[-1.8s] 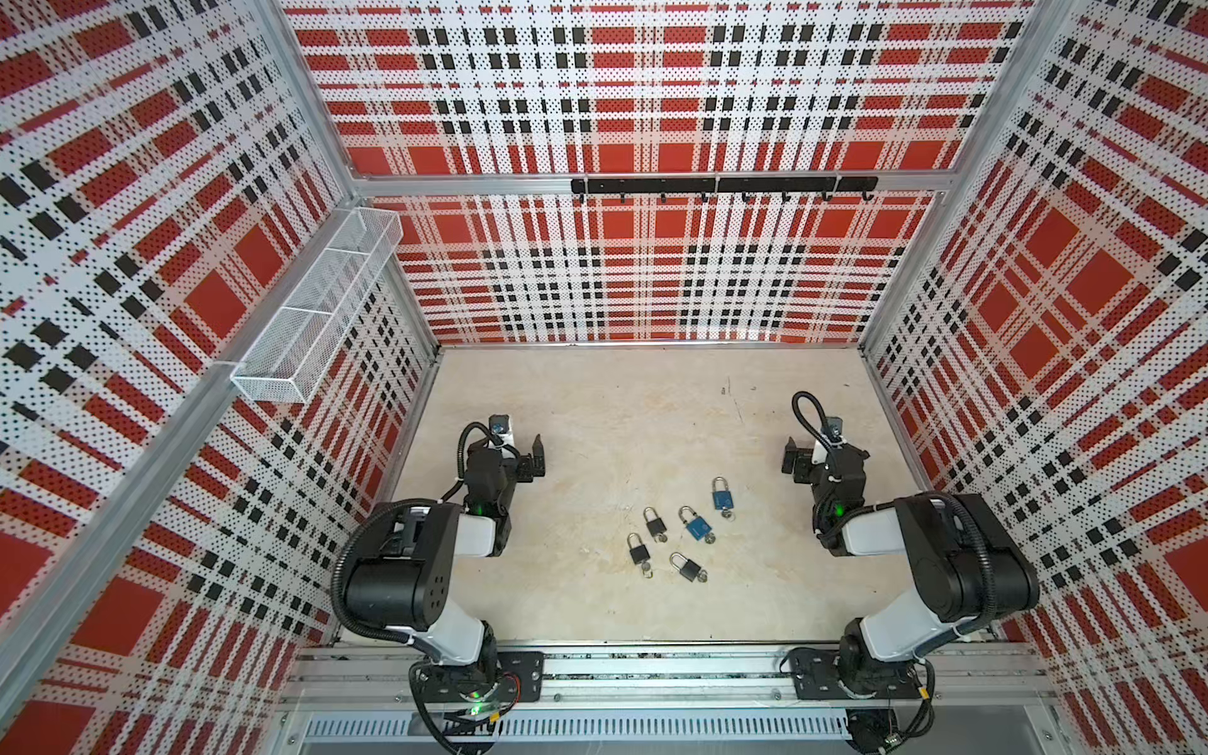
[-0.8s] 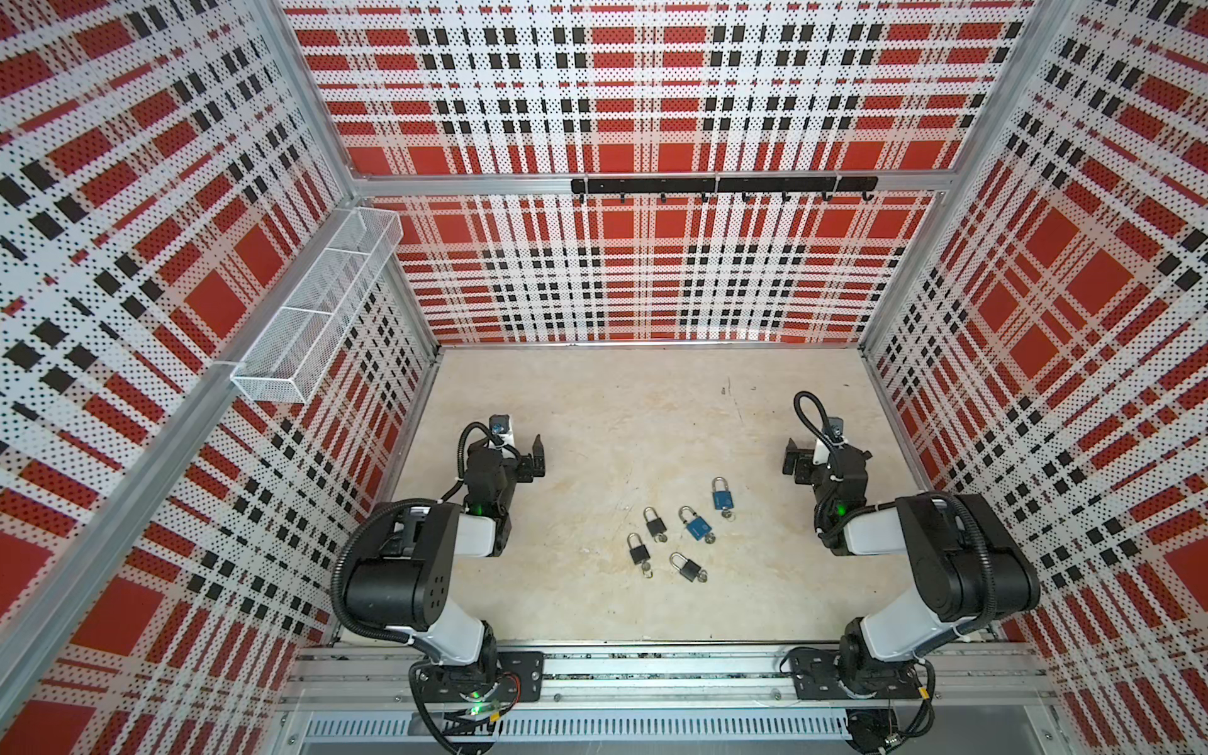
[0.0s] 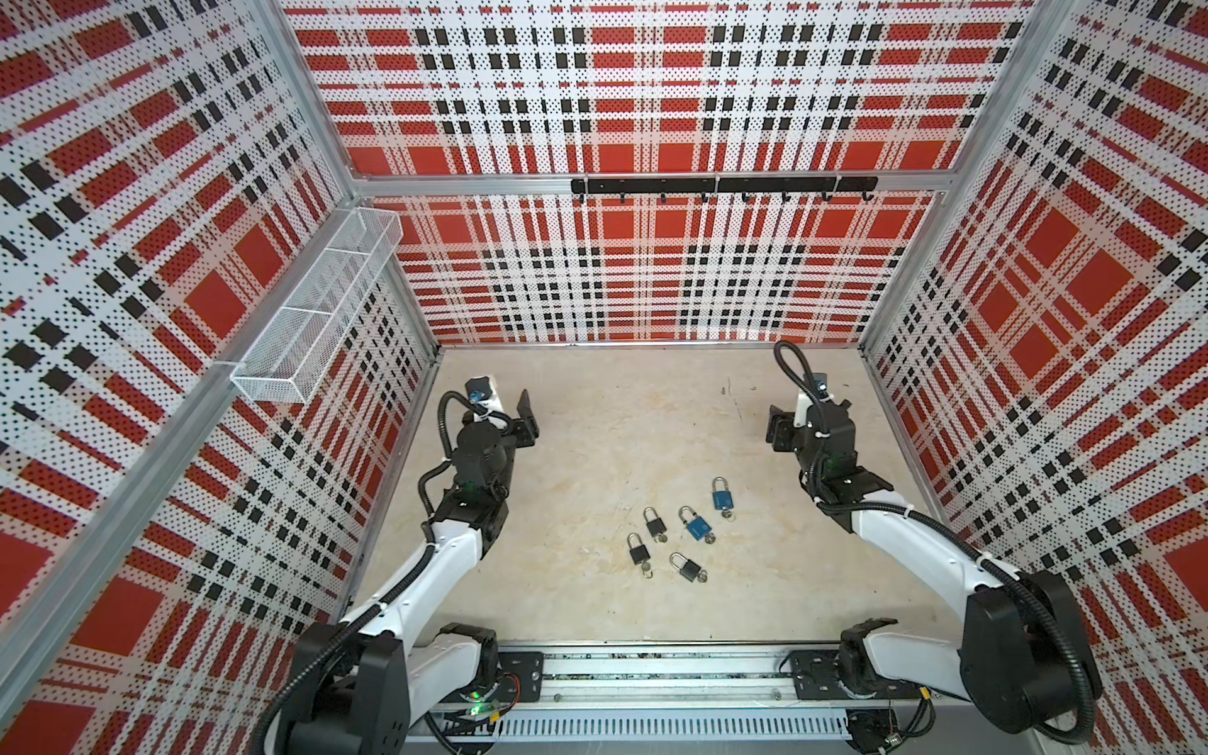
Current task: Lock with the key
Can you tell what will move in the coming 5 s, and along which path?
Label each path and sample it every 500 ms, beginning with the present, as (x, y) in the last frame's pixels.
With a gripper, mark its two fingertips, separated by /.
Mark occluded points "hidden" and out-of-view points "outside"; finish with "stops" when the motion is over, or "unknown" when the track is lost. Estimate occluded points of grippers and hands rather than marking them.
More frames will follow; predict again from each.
blue padlock: (721, 495) (721, 495) hidden hidden hidden hidden (704, 476) (696, 471) stops
robot's left gripper: (491, 399)/(524, 394) (557, 418)/(590, 421) (563, 424)/(595, 427) (561, 424)/(594, 426) (559, 424)/(593, 426) (566, 425)/(596, 427) (592, 415)/(617, 418) (626, 414)/(645, 416) (660, 437)/(672, 439) (677, 453)/(687, 454) (685, 461)/(692, 461)
robot's right gripper: (773, 408)/(808, 409) (723, 481)/(748, 479) (714, 497)/(736, 496) (713, 497)/(729, 496) (708, 498)/(724, 497) (710, 499)/(726, 497) (702, 481)/(718, 477) (687, 480)/(701, 474) stops

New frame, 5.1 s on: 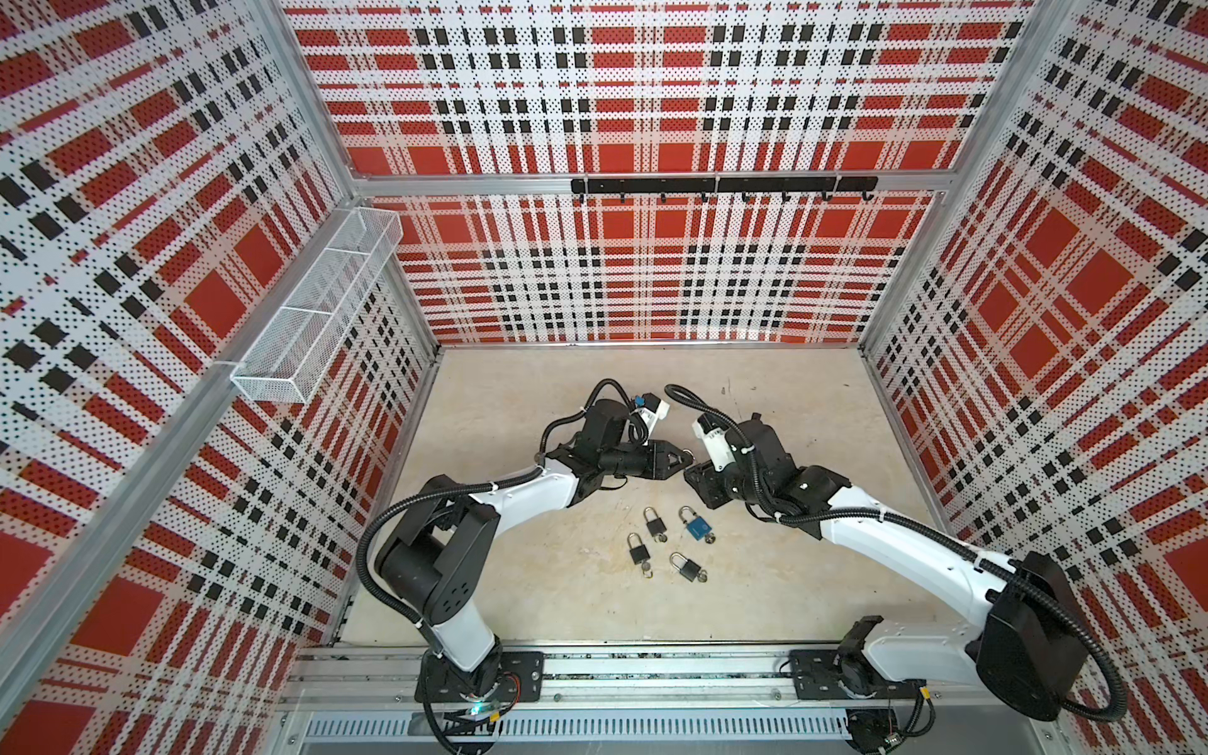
blue padlock: (693, 468) (695, 468) (693, 450) (697, 434) (701, 432) (703, 432) (703, 431) (703, 429) (699, 439) (691, 457) (686, 465)
robot's left gripper: (685, 460)/(692, 461) (693, 454)/(695, 454) (689, 443)/(690, 443) (687, 417)/(688, 416) (693, 420)/(694, 418) (694, 419)/(695, 418) (695, 417)/(696, 416) (695, 416)/(695, 415) (655, 397)/(663, 393) (660, 422)/(666, 423) (671, 451)/(676, 452)
robot's right gripper: (686, 477)/(699, 470) (686, 479)/(700, 472) (685, 473)/(708, 463) (718, 449)/(735, 443) (705, 441)/(716, 435) (701, 437)/(710, 432) (701, 438)/(707, 435) (701, 439)/(704, 437) (701, 446)/(705, 445) (694, 473)/(697, 472) (691, 479)/(693, 478)

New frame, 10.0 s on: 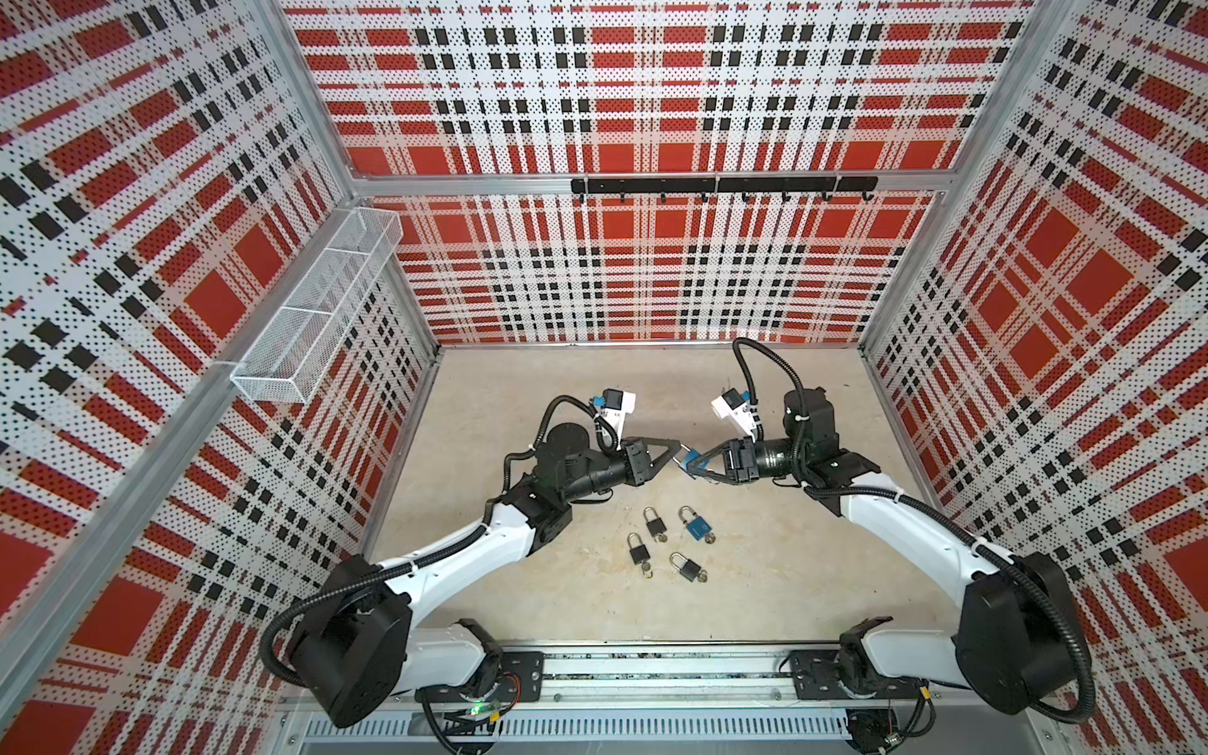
robot's left gripper: (679, 447)/(680, 447) (682, 449)/(685, 449) (684, 451)/(686, 451) (682, 441)/(683, 441) (667, 422)/(668, 422) (667, 423)/(668, 423) (667, 425)/(668, 425) (661, 423)/(662, 423) stops

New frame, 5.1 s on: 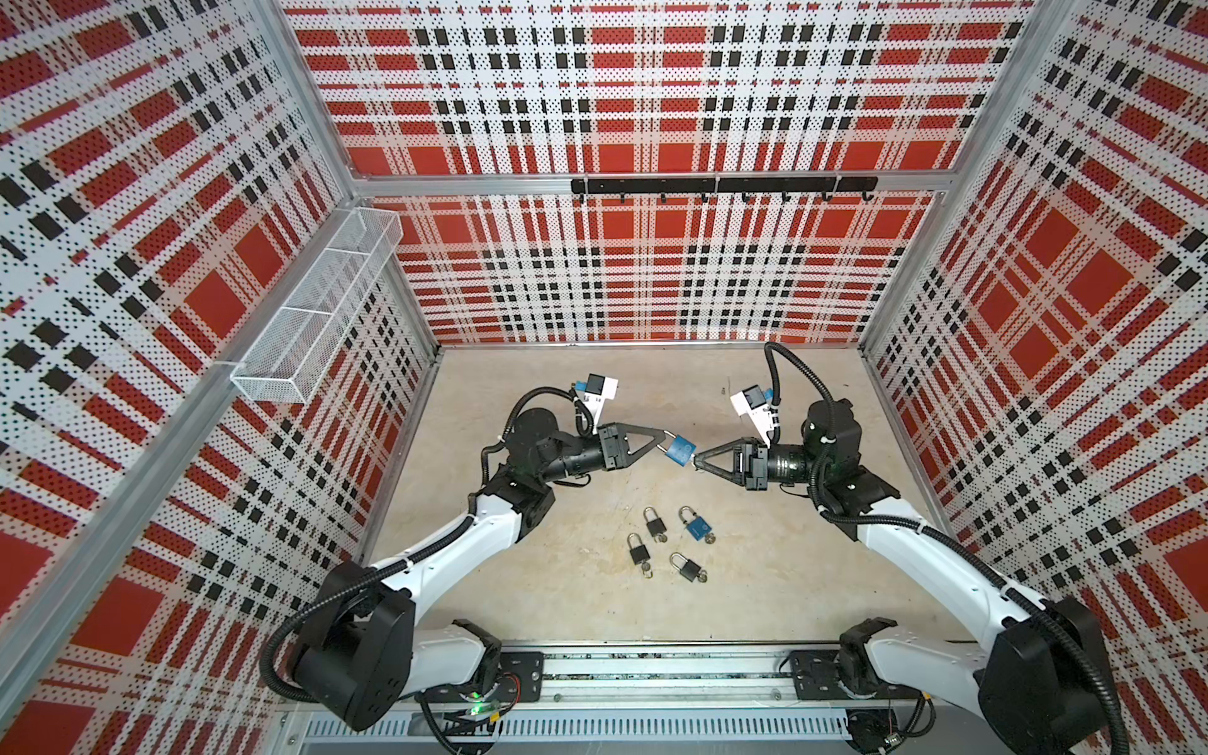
blue padlock: (676, 447) (672, 442) (656, 410) (664, 413) (665, 413) (667, 414) (663, 411) (649, 402) (678, 427) (730, 464) (738, 470)
small silver key: (695, 461) (691, 455) (678, 419) (685, 424) (685, 425) (686, 425) (688, 426) (690, 431) (727, 439) (766, 461) (769, 473)
robot's left gripper: (658, 430)/(658, 430) (655, 425)/(655, 425) (637, 397)/(638, 397) (647, 403)/(647, 403) (648, 403)/(648, 403) (649, 404)/(650, 404) (651, 404)/(652, 404) (637, 395)/(638, 395) (653, 410)/(653, 409) (728, 449)/(729, 449) (740, 454)/(741, 454)
robot's right gripper: (698, 462)/(698, 461) (699, 465)/(699, 464) (702, 473)/(704, 473) (695, 436)/(697, 435) (694, 431)/(696, 431) (694, 427)/(695, 427) (690, 429)/(690, 429) (692, 433)/(692, 433) (726, 443)/(726, 443) (773, 468)/(773, 468) (771, 477)/(771, 477)

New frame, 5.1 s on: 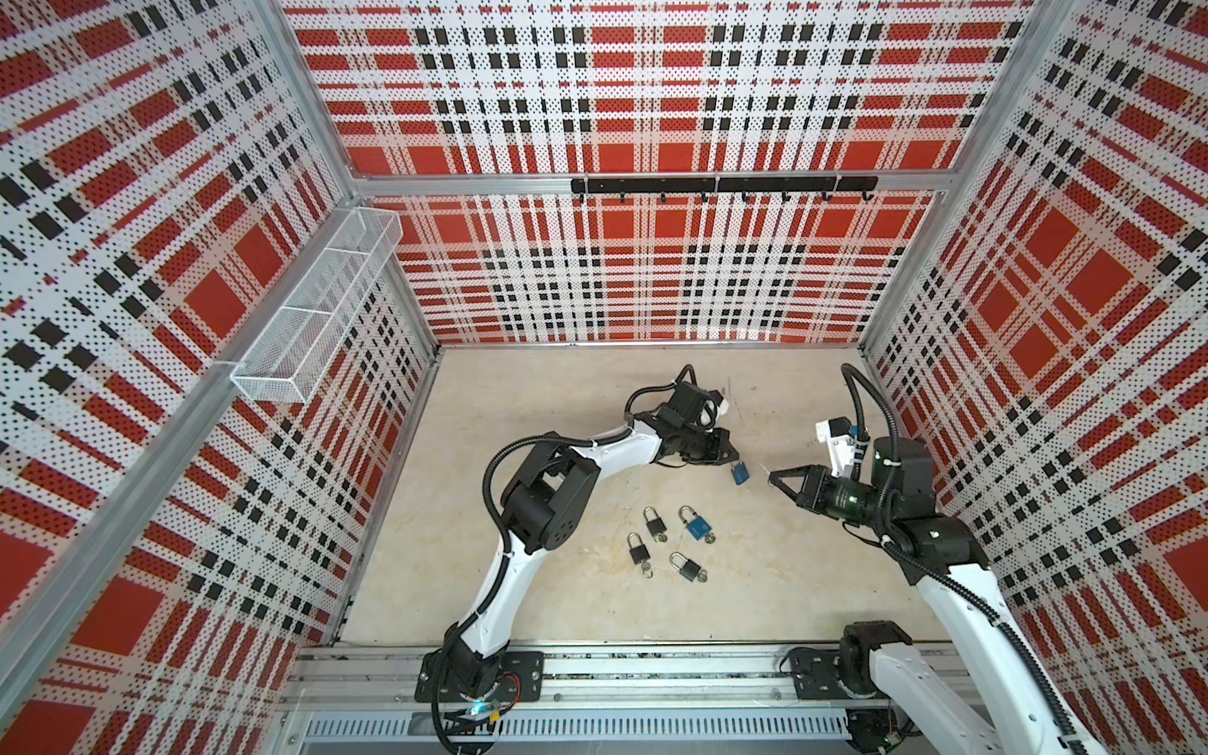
small silver key: (768, 474) (772, 476) (774, 476) (762, 477) (750, 474) (745, 467) (742, 466) hidden hidden hidden hidden
robot's left gripper: (737, 457)/(739, 457) (730, 464)/(733, 464) (715, 464)/(726, 464) (681, 432)/(693, 432) (647, 423)/(661, 423) (643, 423)/(657, 423) (642, 425)/(655, 424) (619, 427)/(632, 426) (601, 435)/(616, 434) stops
robot's right gripper: (772, 476)/(772, 477) (774, 480)/(775, 480) (778, 480)/(779, 480) (763, 478)/(764, 478) (749, 479)/(750, 479) (744, 473)/(747, 474) (743, 464)/(751, 467) (704, 496)/(717, 493) (695, 526)/(712, 520) stops

